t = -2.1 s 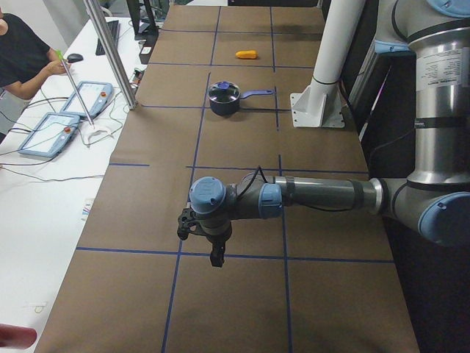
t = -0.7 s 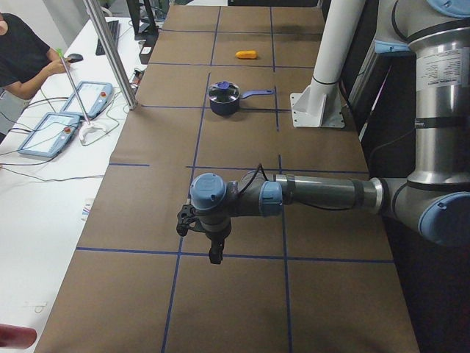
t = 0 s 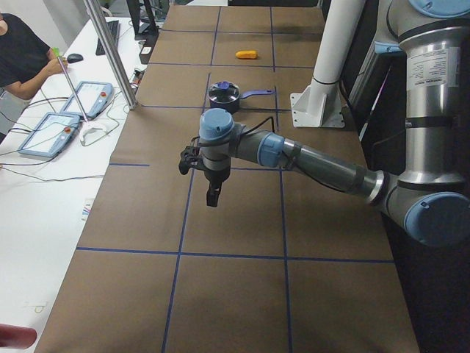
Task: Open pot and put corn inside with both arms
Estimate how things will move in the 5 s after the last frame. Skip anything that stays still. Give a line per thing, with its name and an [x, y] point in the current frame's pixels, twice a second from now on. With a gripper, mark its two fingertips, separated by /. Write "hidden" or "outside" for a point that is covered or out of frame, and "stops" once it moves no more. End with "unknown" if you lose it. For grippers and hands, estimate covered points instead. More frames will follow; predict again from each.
robot's left gripper: [214, 206]/[220, 184] [216, 160]/[221, 141] [218, 123]/[222, 107] [227, 98]/[229, 85] [227, 86]/[228, 74] [222, 86]/[223, 74] [220, 87]/[221, 76] [222, 88]/[223, 77] [222, 91]/[223, 80] stops

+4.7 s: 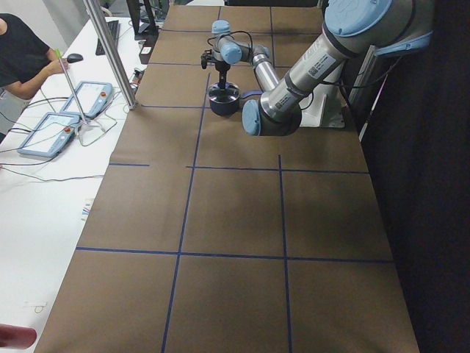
glass lid with blue knob: [224, 91] [224, 92] [223, 93] [223, 93] [223, 104] [224, 115] [225, 126] [223, 136] [222, 142] [222, 145] [223, 147]
robot's left gripper: [223, 93]/[224, 82] [224, 92]/[225, 84] [225, 87]/[226, 79] [223, 93]/[223, 85] [223, 110]/[224, 101] [225, 118]/[226, 109] [225, 126]/[226, 117] [223, 136]/[224, 128] [222, 142]/[222, 134] [223, 146]/[223, 137] [224, 148]/[224, 138]
robot's right gripper: [227, 8]/[227, 3] [227, 8]/[227, 3] [227, 8]/[227, 3] [226, 7]/[225, 3] [225, 6]/[224, 2] [224, 6]/[224, 2] [223, 9]/[223, 4] [224, 15]/[224, 11] [223, 27]/[224, 22] [225, 34]/[226, 29] [227, 38]/[228, 32]

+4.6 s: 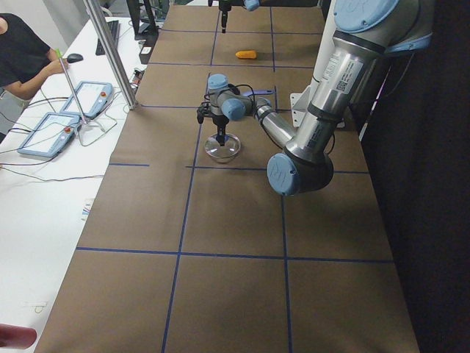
yellow corn cob: [246, 54] [246, 54] [246, 54] [246, 54] [246, 54] [246, 54] [246, 54] [246, 54] [239, 56] [233, 57] [227, 59]
robot's left gripper: [223, 146]/[223, 137] [224, 148]/[224, 138] [224, 146]/[225, 133] [223, 142]/[224, 128] [222, 140]/[223, 126] [222, 139]/[223, 126] [222, 138]/[223, 124] [223, 133]/[224, 119] [221, 130]/[223, 115] [216, 139]/[218, 123] [206, 160]/[211, 144]
robot's right gripper: [225, 35]/[226, 30] [227, 39]/[228, 33] [230, 45]/[230, 38] [235, 51]/[236, 45] [243, 57]/[244, 50] [247, 59]/[248, 52] [248, 59]/[249, 54] [248, 57]/[248, 55] [243, 54]/[244, 51] [234, 53]/[235, 50] [229, 64]/[231, 61]

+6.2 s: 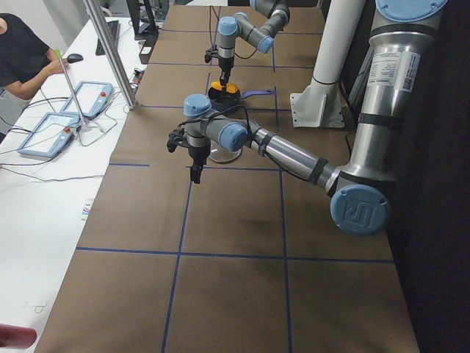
yellow corn cob: [224, 87] [223, 99] stops
robot's left gripper: [198, 183]/[204, 166] [198, 197]/[205, 177] [201, 216]/[207, 195] [204, 241]/[211, 217] [207, 252]/[213, 226] [212, 261]/[217, 234] stops
robot's right gripper: [226, 91]/[228, 87] [222, 88]/[226, 79] [214, 69]/[217, 61] [210, 41]/[210, 35] [213, 24]/[212, 18] [219, 15]/[218, 9] [227, 6]/[226, 2] [230, 4]/[230, 0] stops

